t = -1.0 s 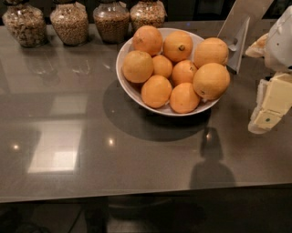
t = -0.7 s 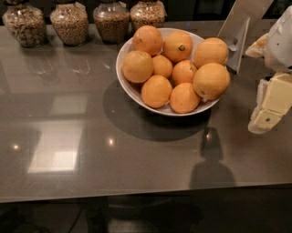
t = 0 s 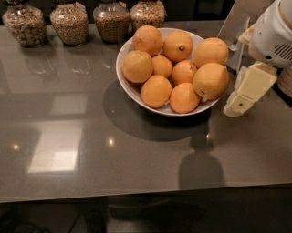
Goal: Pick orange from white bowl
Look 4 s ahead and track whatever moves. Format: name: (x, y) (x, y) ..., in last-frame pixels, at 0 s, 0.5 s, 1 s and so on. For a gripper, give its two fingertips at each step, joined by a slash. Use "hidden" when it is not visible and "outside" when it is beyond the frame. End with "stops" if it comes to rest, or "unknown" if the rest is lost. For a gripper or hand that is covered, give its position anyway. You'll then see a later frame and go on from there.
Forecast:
robot gripper: (229, 113)/(240, 40) (217, 111)/(236, 42) (205, 109)/(232, 45) (195, 109)/(230, 49) (192, 109)/(230, 55) (191, 108)/(230, 60) (191, 106)/(229, 64) (194, 99)/(225, 69) (194, 94)/(223, 68)

